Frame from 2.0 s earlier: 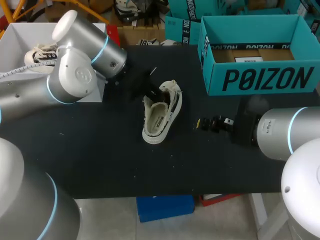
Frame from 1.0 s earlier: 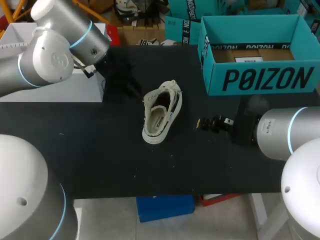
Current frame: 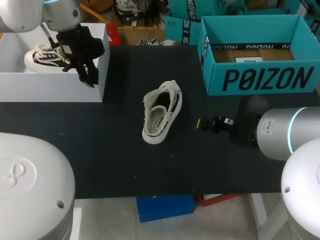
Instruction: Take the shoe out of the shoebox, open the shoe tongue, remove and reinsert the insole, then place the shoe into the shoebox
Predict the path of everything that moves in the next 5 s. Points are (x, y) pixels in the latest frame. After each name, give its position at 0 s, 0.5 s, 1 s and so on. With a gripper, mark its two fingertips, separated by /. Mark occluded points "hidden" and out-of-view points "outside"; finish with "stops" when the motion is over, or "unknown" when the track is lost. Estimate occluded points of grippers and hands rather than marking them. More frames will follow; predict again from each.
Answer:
robot's left gripper: (96, 82)/(94, 85) (92, 73)/(81, 87) (92, 73)/(79, 91) stops
robot's right gripper: (200, 124)/(224, 133) (200, 124)/(224, 133) (200, 125)/(225, 133) (194, 113)/(222, 112) (184, 103)/(210, 100) (171, 103)/(195, 99) (165, 107)/(188, 103) (173, 106)/(185, 104) (170, 111)/(184, 109) (169, 113)/(182, 111) (173, 111)/(173, 110)

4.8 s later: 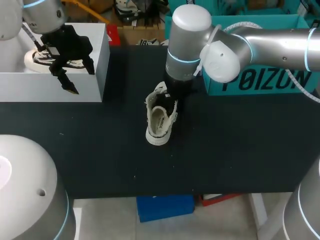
black and white canvas sneaker: (162, 113) (162, 105) (163, 90) (171, 69) (176, 51) (188, 43) (217, 32) (252, 23) (259, 25) (260, 31) (257, 43)
robot's right gripper: (172, 113)/(176, 113) (172, 103)/(172, 103) (170, 85)/(171, 85) (174, 63)/(174, 63) (177, 43)/(177, 43) (180, 40)/(180, 39) (216, 27)/(216, 27) (248, 15)/(248, 15) (254, 18)/(254, 17) (256, 24)/(256, 23) (254, 36)/(254, 36)

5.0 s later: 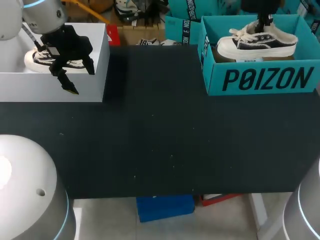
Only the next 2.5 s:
black and white canvas sneaker: (257, 43) (256, 52) (255, 59) (253, 65) (253, 71) (253, 71)
robot's right gripper: (254, 36)/(254, 36) (252, 47)/(252, 47) (249, 56)/(249, 56) (248, 63)/(248, 61) (251, 61)/(249, 49) (255, 44)/(253, 32)

